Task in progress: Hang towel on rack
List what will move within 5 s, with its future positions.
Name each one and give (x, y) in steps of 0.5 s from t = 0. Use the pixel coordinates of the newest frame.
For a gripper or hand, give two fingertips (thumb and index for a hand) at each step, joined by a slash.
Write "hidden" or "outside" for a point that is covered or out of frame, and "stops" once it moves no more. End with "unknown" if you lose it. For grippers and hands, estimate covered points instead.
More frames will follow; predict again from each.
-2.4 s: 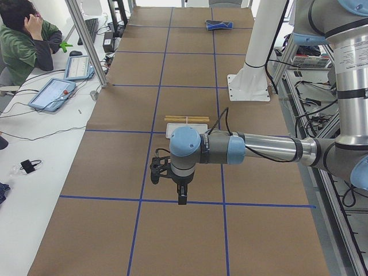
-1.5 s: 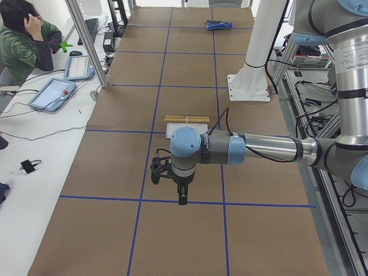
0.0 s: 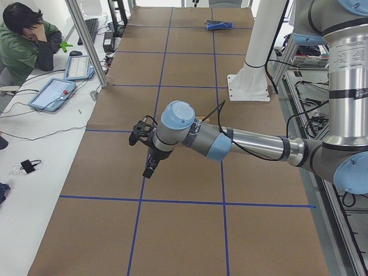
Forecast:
blue and grey towel: (219, 25) (219, 25) (219, 25) (219, 25) (219, 25) (219, 25) (216, 27) (212, 27) (200, 26) (175, 25) (169, 30)
hand on the left: (30, 29)/(33, 25) (39, 20)/(43, 17) (41, 22)/(44, 17) (36, 26)/(37, 23) (29, 31)/(27, 30) (25, 33)/(23, 33) (25, 32)/(23, 32) (26, 30)/(23, 30) (26, 29)/(22, 29) stops
robot's left gripper: (146, 174)/(156, 155) (144, 171)/(154, 153) (142, 168)/(153, 150) (141, 166)/(152, 148) (140, 164)/(151, 147) (139, 164)/(151, 147) (140, 165)/(152, 148) (141, 166)/(152, 149) (141, 167)/(153, 149) (139, 155)/(151, 138) (141, 116)/(150, 98)
robot's right gripper: (194, 8)/(192, 4) (202, 13)/(200, 9) (205, 17)/(203, 13) (206, 22)/(203, 17) (207, 24)/(205, 19) (205, 26)/(204, 24) (205, 26)/(204, 25) (203, 25)/(203, 25) (190, 23)/(190, 22) (171, 14)/(171, 14) (162, 14)/(162, 14)

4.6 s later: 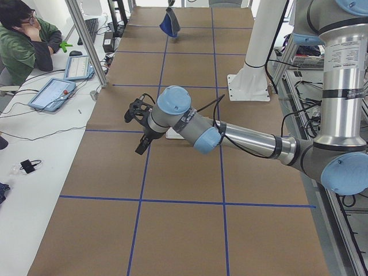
blue and grey towel: (170, 24) (168, 32) (167, 40) hidden hidden hidden hidden hidden hidden (174, 59) (171, 66)
robot's left gripper: (139, 149)/(150, 131) (143, 108)/(151, 90) (149, 94)/(151, 76) (158, 78)/(152, 63) (166, 67)/(156, 55) (169, 66)/(160, 55) (171, 66)/(162, 55) (174, 65)/(165, 56) (173, 62)/(169, 58) (171, 59)/(171, 59) (169, 59)/(169, 59)
robot's right gripper: (168, 12)/(168, 12) (161, 16)/(161, 16) (167, 26)/(166, 26) (171, 36)/(171, 36) (174, 42)/(173, 41) (174, 42)/(174, 42) (173, 41)/(173, 41) (171, 39)/(171, 39) (170, 39)/(170, 39) (170, 40)/(170, 40) (173, 40)/(169, 37)

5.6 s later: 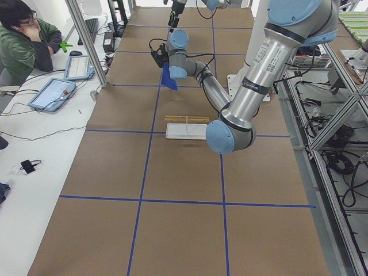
blue and grey towel: (169, 75) (164, 89) (170, 100) (176, 110) (179, 118) (177, 122) stops
robot's left gripper: (166, 59)/(166, 59) (164, 69)/(164, 68) (171, 94)/(171, 94) (173, 118)/(173, 117) (170, 135)/(170, 135) (166, 143)/(169, 137) (156, 157)/(163, 142) (145, 175)/(155, 159) (151, 198)/(158, 180) (160, 204)/(165, 184) (163, 203)/(167, 183)
robot's right gripper: (171, 34)/(169, 28) (170, 28)/(168, 21) (175, 21)/(172, 14) (179, 18)/(175, 11) (180, 15)/(176, 8) (180, 15)/(177, 8) (183, 13)/(180, 7) (184, 13)/(182, 7) (184, 10)/(183, 5) (190, 8)/(189, 2) (190, 8)/(190, 2)

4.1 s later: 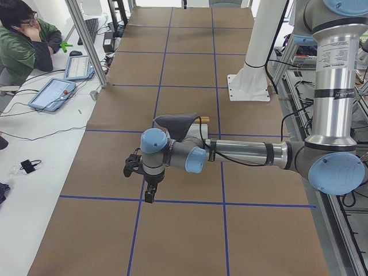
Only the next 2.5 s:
hand on the left: (25, 28)/(22, 27) (25, 28)/(22, 27) (25, 28)/(22, 27) (29, 27)/(28, 25) (34, 25)/(35, 23) (40, 24)/(43, 21)
robot's left gripper: (151, 200)/(157, 181) (162, 204)/(165, 184) (163, 203)/(167, 183) (160, 202)/(165, 182) (162, 204)/(166, 184) (163, 205)/(167, 185)
robot's right gripper: (185, 10)/(183, 5) (190, 8)/(189, 2) stops

